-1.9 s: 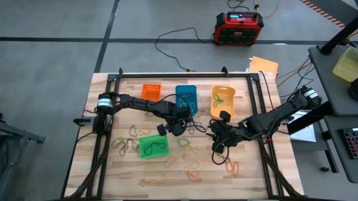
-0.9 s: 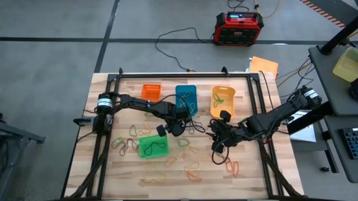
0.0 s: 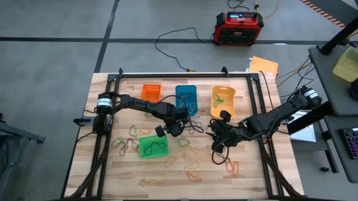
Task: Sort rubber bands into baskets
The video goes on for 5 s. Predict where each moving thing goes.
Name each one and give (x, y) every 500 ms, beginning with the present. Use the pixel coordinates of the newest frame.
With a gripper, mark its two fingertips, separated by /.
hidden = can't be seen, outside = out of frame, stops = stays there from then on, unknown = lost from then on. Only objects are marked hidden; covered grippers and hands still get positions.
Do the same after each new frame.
robot's left gripper: (177, 131)/(174, 132) (175, 130)/(175, 130) (177, 127)/(175, 128) (176, 127)/(174, 128) (176, 129)/(174, 131) (175, 131)/(173, 132) (174, 131)/(174, 131) (170, 124)/(170, 124) (153, 93)/(153, 93) (147, 94)/(147, 94) (151, 93)/(151, 94)
robot's right gripper: (206, 132)/(208, 127) (206, 132)/(208, 127) (206, 132)/(208, 127) (206, 132)/(208, 127) (206, 132)/(208, 127) (206, 132)/(208, 127) (206, 132)/(208, 127) (206, 132)/(208, 127) (205, 127)/(207, 122) (201, 107)/(204, 102) (198, 94)/(200, 90)

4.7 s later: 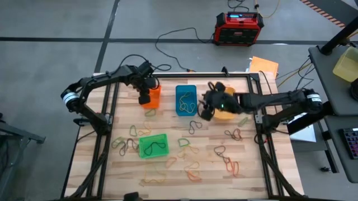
robot's left gripper: (149, 93)/(149, 93) (150, 93)/(151, 94) (153, 96)/(153, 99) (160, 105)/(160, 109) (158, 110)/(159, 114) (159, 108)/(160, 112) (159, 105)/(161, 109) stops
robot's right gripper: (199, 100)/(201, 95) (198, 94)/(200, 90) (197, 100)/(199, 96) (195, 120)/(196, 115) (196, 127)/(197, 122) (197, 126)/(199, 120) (195, 125)/(197, 119) stops

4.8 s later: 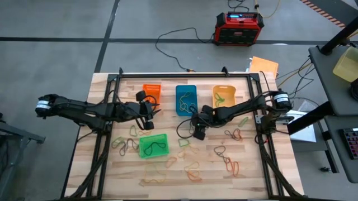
black rubber band: (195, 127) (195, 127) (194, 127) (189, 129) (177, 134) (162, 141) (150, 146) (150, 149) stops
robot's left gripper: (160, 105)/(161, 109) (160, 105)/(161, 109) (160, 105)/(161, 109) (160, 105)/(161, 109) (159, 106)/(159, 110) (150, 96)/(151, 100) (145, 94)/(146, 99) (148, 100)/(149, 105) (149, 107)/(150, 111) (151, 112)/(152, 116) (154, 111)/(155, 115)
robot's right gripper: (195, 127)/(197, 121) (195, 125)/(196, 120) (195, 126)/(195, 126) (190, 124)/(190, 124) (175, 128)/(175, 128) (159, 135)/(159, 135) (148, 141)/(148, 141) (155, 145)/(154, 140) (175, 143)/(174, 137) (188, 143)/(188, 137) (185, 143)/(184, 137)

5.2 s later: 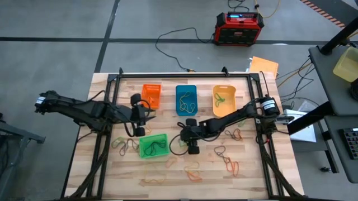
robot's left gripper: (155, 112)/(156, 116) (157, 113)/(157, 117) (157, 113)/(157, 117) (157, 113)/(157, 117) (157, 113)/(157, 117) (157, 114)/(158, 118) (138, 143)/(139, 147) (127, 145)/(128, 148) (125, 144)/(126, 146) (126, 141)/(128, 145) (125, 139)/(128, 144)
robot's right gripper: (184, 142)/(184, 137) (184, 141)/(184, 139) (182, 138)/(182, 138) (201, 114)/(201, 114) (228, 95)/(228, 95) (223, 97)/(227, 95) (203, 113)/(205, 109) stops

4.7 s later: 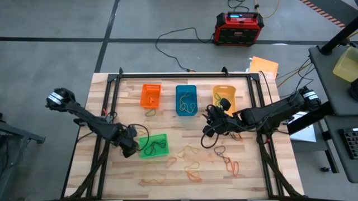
robot's left gripper: (126, 140)/(128, 144) (126, 140)/(129, 144) (128, 141)/(128, 141) (130, 134)/(130, 134) (129, 132)/(129, 134) (128, 132)/(129, 137) (128, 132)/(129, 137) (130, 134)/(130, 135) (130, 133)/(130, 133) (126, 135)/(126, 135) (125, 140)/(125, 140)

